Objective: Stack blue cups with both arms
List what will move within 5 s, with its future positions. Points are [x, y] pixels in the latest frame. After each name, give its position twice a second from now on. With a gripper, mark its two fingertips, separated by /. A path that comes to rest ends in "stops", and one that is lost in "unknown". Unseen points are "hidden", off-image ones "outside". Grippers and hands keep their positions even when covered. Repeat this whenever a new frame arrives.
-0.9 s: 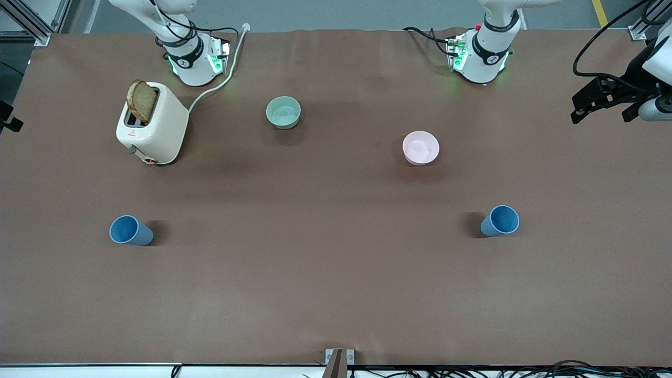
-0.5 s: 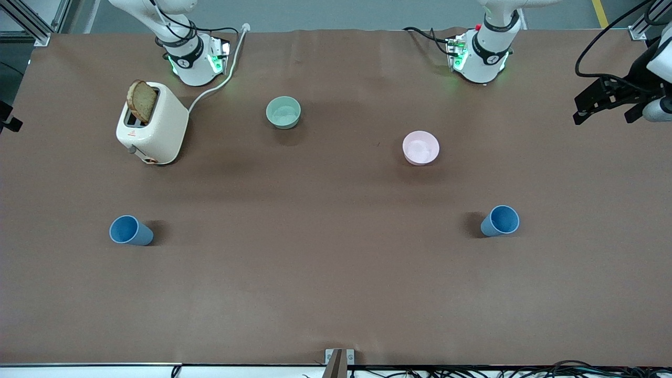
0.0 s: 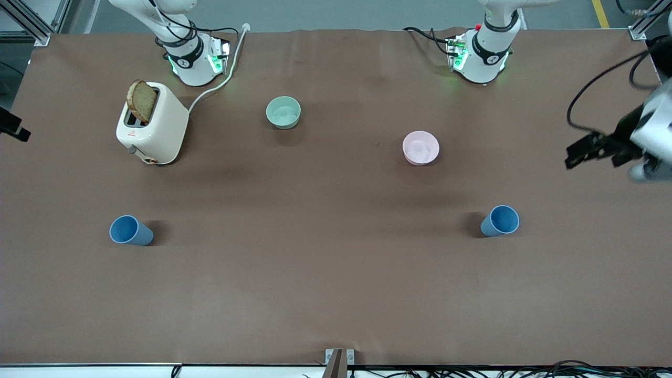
blue cup: [500, 220] [500, 220] [500, 220] [499, 220] [494, 226] [402, 200] [345, 193] [337, 198] stops
blue cup: [130, 230] [130, 230] [130, 230] [130, 230] [130, 230] [125, 235] [138, 229] [201, 214] [264, 197] [317, 184] [332, 187]
robot's left gripper: [567, 169]/[610, 167] [525, 217]/[559, 215] [509, 222]/[534, 221] [508, 221]/[516, 221] [508, 227]/[510, 227] [412, 199]/[413, 198] [352, 189]/[354, 188] [344, 199]/[347, 198] [368, 211]/[394, 202] [499, 186]/[536, 172] [584, 143]/[632, 138]
robot's right gripper: outside/[28, 139] [35, 209]/[73, 210] [77, 235]/[109, 234] [96, 237]/[125, 236] [115, 237]/[122, 236] [113, 237]/[115, 237] [123, 231]/[125, 231] [200, 215]/[202, 215] [247, 199]/[248, 199] [311, 182]/[313, 183] [320, 190]/[321, 190]

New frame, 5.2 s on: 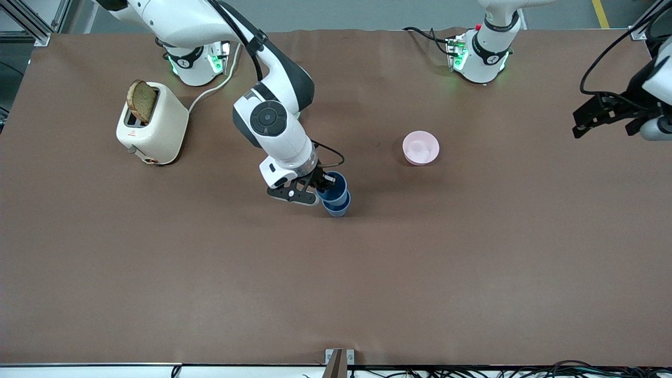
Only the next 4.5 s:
robot's left gripper: [576, 133]/[624, 131] [569, 118]/[616, 117] stops
robot's right gripper: [321, 189]/[323, 190] [320, 190]/[322, 191] [319, 192]/[321, 192] [322, 196]/[324, 196] [321, 196]/[326, 197] [288, 199]/[314, 204] [118, 168]/[151, 188] [6, 125]/[51, 133] stops

